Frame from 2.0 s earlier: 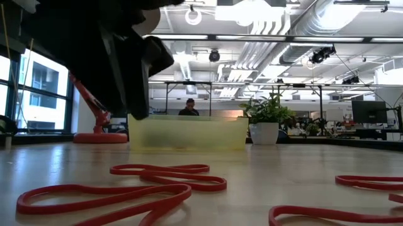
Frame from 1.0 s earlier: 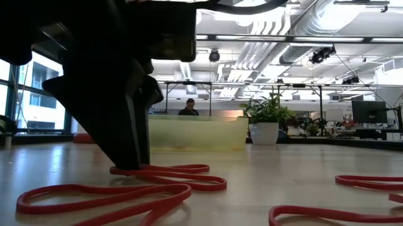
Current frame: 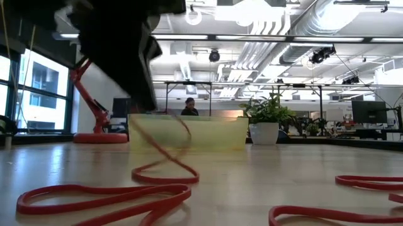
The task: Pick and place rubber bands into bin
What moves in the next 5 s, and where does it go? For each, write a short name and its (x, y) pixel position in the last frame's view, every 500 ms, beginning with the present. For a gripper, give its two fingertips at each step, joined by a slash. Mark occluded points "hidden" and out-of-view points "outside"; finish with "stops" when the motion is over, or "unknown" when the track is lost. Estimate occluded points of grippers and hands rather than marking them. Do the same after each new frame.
red rubber band: (164, 151) (155, 81) (160, 80) (169, 97) (167, 115) (162, 133) (157, 147) stops
robot's left gripper: (155, 99)/(155, 99) (161, 26)/(161, 26) (168, 40)/(168, 40) (170, 58)/(170, 58) (165, 87)/(165, 87) (153, 107)/(153, 107) (172, 88)/(168, 86) (190, 1)/outside outside outside outside
robot's right gripper: outside outside outside outside outside/(400, 3) outside/(385, 7) outside/(402, 25) outside outside outside outside

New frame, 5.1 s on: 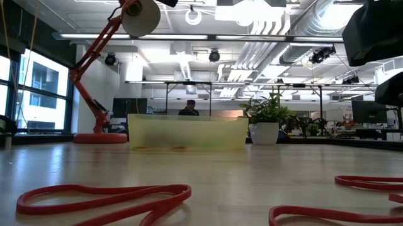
green rubber band: hidden hidden hidden (272, 64) (248, 96) (224, 128) (213, 144) stops
robot's left gripper: outside outside (157, 19)/(139, 17) (142, 16)/(126, 13) (133, 7)/(118, 4) (121, 2)/outside (121, 2)/outside outside outside (155, 24)/outside (210, 50)/(129, 24)
robot's right gripper: outside outside (323, 72)/(323, 72) (248, 47)/(248, 47) (220, 72)/(220, 72) (211, 109)/(211, 109) (209, 125)/(211, 127) (201, 93)/(207, 99) (245, 19)/(247, 28) outside outside

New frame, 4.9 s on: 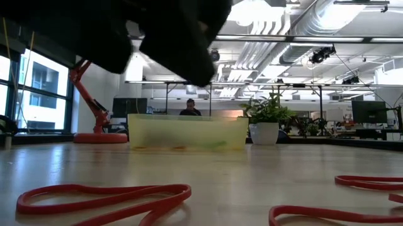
red rubber band: (108, 205) (108, 205) (118, 203) (131, 201) (142, 200) (153, 198) (164, 197) (184, 187) (198, 144) (212, 101) (219, 73)
robot's left gripper: (200, 49)/(124, 22) (160, 137)/(34, 142) (184, 158)/(111, 172) (209, 156)/(155, 169) (237, 137)/(194, 146) (202, 162)/(164, 170) (182, 167)/(181, 167) (211, 139)/(210, 139) (274, 11)/(274, 11) (241, 12)/(241, 12) (220, 54)/(220, 54)

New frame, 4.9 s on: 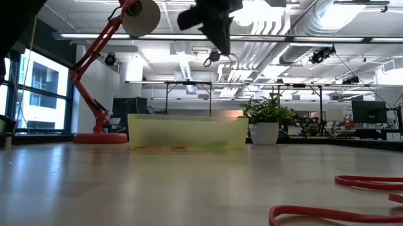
red rubber band: (224, 67) (199, 97) (175, 127) (177, 141) (178, 147) stops
robot's left gripper: (226, 47)/(226, 47) (199, 73)/(199, 73) (174, 103)/(174, 103) (176, 106)/(174, 106) (180, 96)/(175, 96) (224, 9)/(217, 6) outside outside outside outside outside

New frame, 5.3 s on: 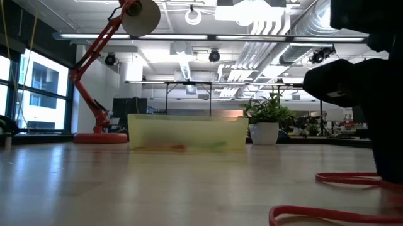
red rubber band: (366, 180) (360, 178) (361, 175) (365, 175) (354, 155) (342, 132) (305, 97) (252, 54) (218, 52) (195, 78) (173, 104)
robot's right gripper: outside/(398, 187) outside/(371, 169) outside/(382, 195) outside (356, 135)/(355, 135) (315, 81)/(315, 81) (277, 19)/(277, 19) outside (212, 8)/(212, 8) (190, 34)/(190, 34) (173, 69)/(173, 69)

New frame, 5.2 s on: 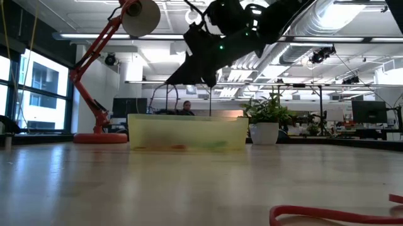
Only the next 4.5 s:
red rubber band: (164, 114) (169, 132) (173, 146) stops
robot's right gripper: (169, 80)/(169, 80) (171, 90)/(171, 90) (168, 86)/(171, 92) (147, 46)/(149, 59) (144, 21)/(146, 37) (144, 17)/(146, 33) (141, 15)/(144, 32) (146, 17)/(147, 34) (197, 9)/(185, 34) (194, 15)/(188, 35)

